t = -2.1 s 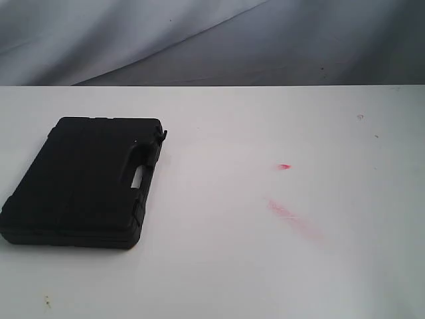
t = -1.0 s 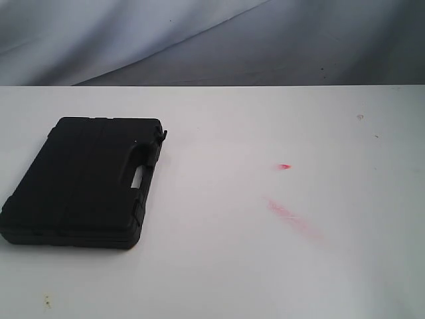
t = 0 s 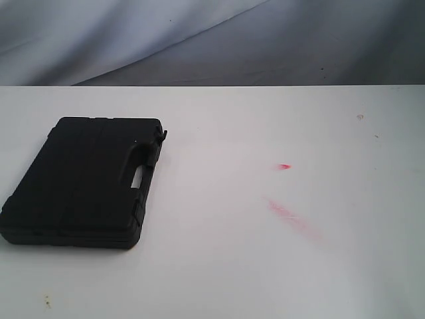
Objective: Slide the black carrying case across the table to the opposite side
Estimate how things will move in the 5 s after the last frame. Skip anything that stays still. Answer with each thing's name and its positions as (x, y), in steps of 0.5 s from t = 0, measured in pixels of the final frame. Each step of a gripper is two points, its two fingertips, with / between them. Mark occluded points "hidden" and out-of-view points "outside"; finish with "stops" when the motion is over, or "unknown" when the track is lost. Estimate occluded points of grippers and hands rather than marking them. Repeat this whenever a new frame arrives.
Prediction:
robot's left gripper: outside outside outside outside outside outside (97, 166)/(97, 166) (141, 161)/(141, 161) (142, 166)/(161, 165) (140, 165)/(159, 164) (141, 179)/(156, 178)

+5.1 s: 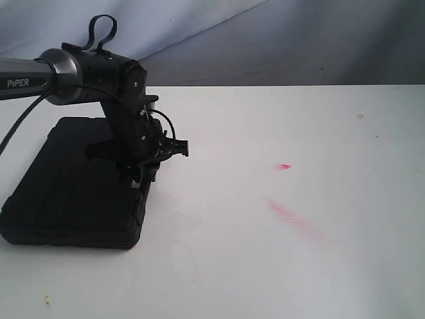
black carrying case: (84, 182) (85, 182) (86, 183) (108, 185) (139, 187) (172, 186) (180, 184) (180, 184) (180, 182) stops
robot's left gripper: (142, 181)/(157, 180) (147, 180)/(162, 179) (149, 180)/(158, 180) (172, 184)/(181, 183) (200, 184)/(209, 184) (235, 185)/(244, 185) (241, 180)/(249, 180) (241, 180)/(250, 179) (240, 178)/(248, 177) (237, 176)/(246, 175) (236, 174)/(247, 173)

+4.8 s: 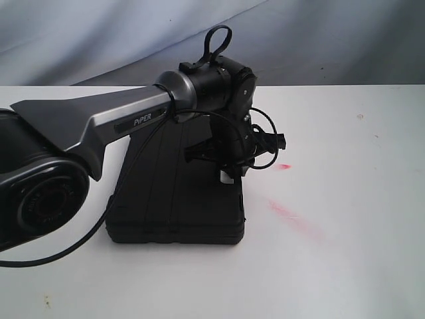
robot's left gripper: (237, 175)/(246, 174) (231, 172)/(247, 170) (234, 158)/(251, 156) (217, 109)/(234, 113) (232, 51)/(233, 51) (224, 48)/(224, 48) (58, 30)/(58, 30) outside outside outside outside

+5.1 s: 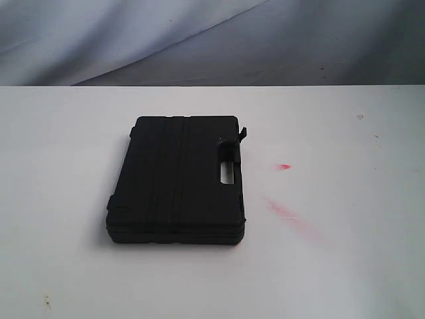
robot's left gripper: outside (6, 215)/(6, 216) (1, 218)/(1, 218) outside outside outside outside stops

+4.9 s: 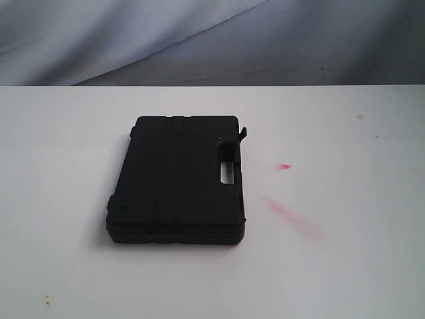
robot's right gripper: outside outside outside outside (284, 125)/(284, 125) (252, 144)/(252, 144) (236, 145)/(236, 145) (224, 137)/(243, 136) (224, 165)/(245, 165) (228, 168)/(249, 168) (226, 174)/(245, 174)

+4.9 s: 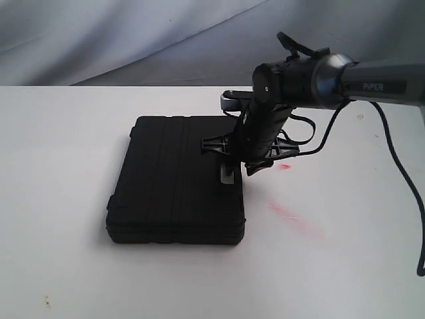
black carrying case: (179, 179) (187, 182) (201, 186) (244, 186) (272, 189) (283, 188) (306, 192) (317, 191) (322, 190) stops
robot's right gripper: (226, 172)/(246, 173) (231, 174)/(241, 174) (247, 176)/(256, 175) (286, 176)/(296, 176) (320, 184)/(331, 183) (327, 175)/(337, 174) (352, 187)/(362, 187) (365, 186)/(375, 185) (368, 185)/(378, 185) stops

